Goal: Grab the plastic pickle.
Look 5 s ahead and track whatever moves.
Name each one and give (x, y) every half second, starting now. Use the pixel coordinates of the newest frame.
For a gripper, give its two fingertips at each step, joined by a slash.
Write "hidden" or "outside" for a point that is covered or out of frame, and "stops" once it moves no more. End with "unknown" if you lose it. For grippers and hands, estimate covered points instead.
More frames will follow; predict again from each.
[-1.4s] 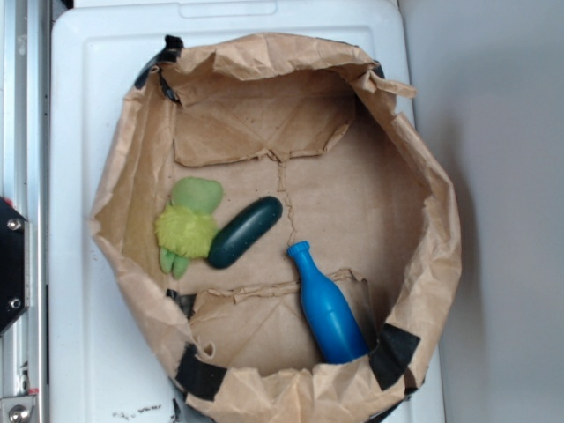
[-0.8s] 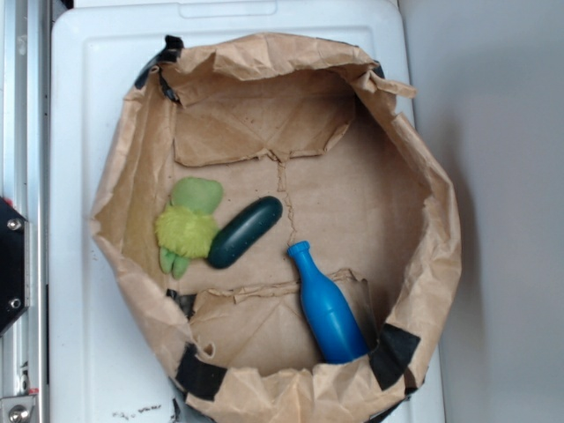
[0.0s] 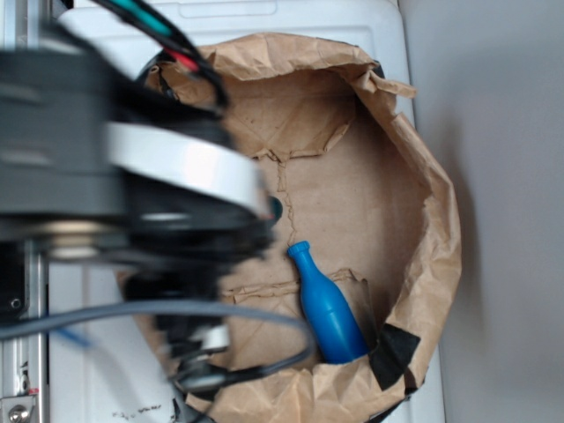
dark green plastic pickle: (245, 232) (245, 232) (245, 232) hidden hidden hidden (258, 229) (254, 235) (251, 237) hidden hidden
black robot gripper: (201, 161)/(196, 275) (190, 150)/(185, 251) (188, 148)/(183, 247) (219, 161)/(217, 258) (257, 176)/(259, 268) (264, 188)/(270, 273) (243, 182)/(252, 272) (225, 179)/(252, 269) (223, 186)/(265, 267) (232, 201)/(278, 276) (240, 207)/(284, 278)

